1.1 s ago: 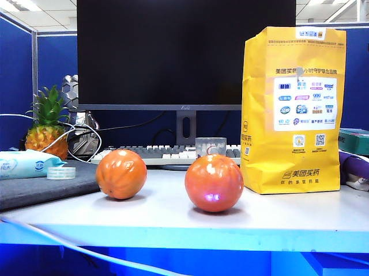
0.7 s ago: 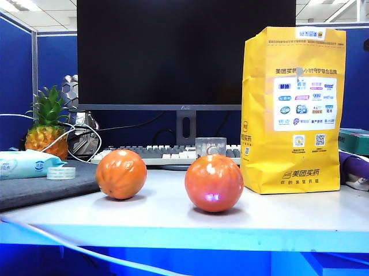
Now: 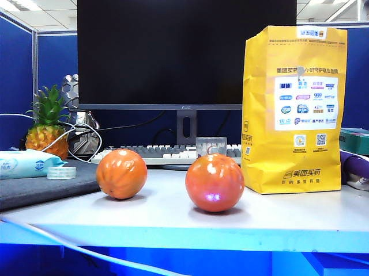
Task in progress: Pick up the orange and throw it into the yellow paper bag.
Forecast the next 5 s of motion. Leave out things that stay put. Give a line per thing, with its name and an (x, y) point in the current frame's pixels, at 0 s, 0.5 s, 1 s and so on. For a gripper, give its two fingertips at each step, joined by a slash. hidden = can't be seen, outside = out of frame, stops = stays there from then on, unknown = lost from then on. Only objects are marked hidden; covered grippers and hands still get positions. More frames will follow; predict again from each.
glossy reddish orange fruit: (214, 183) (214, 183) (213, 183) (208, 183) (209, 181) (214, 178) (194, 84) hidden (264, 12) (291, 22) hidden
robot's left gripper: outside (19, 24)/(50, 8) (85, 49)/(105, 25) (109, 68)/(139, 62) (113, 73)/(144, 68) (114, 72)/(145, 67) (113, 72)/(144, 67) (143, 24)/(173, 7) outside outside outside
robot's right gripper: outside outside/(362, 16) (231, 110)/(262, 137) (206, 153)/(239, 172) (203, 164)/(236, 180) (205, 169)/(232, 181) (187, 71)/(208, 88) outside (276, 10)/(299, 4) (278, 19)/(309, 15) outside

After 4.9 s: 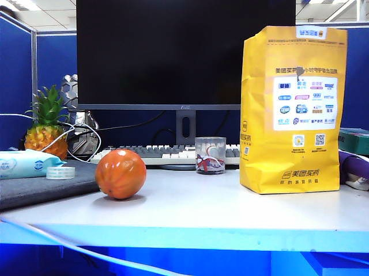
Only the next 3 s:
robot's left gripper: outside outside outside outside outside/(12, 75) outside/(13, 66) outside/(13, 66)
robot's right gripper: (271, 0)/(302, 2) outside outside (342, 42)/outside (342, 46)/outside (341, 65)/outside (341, 65)/outside

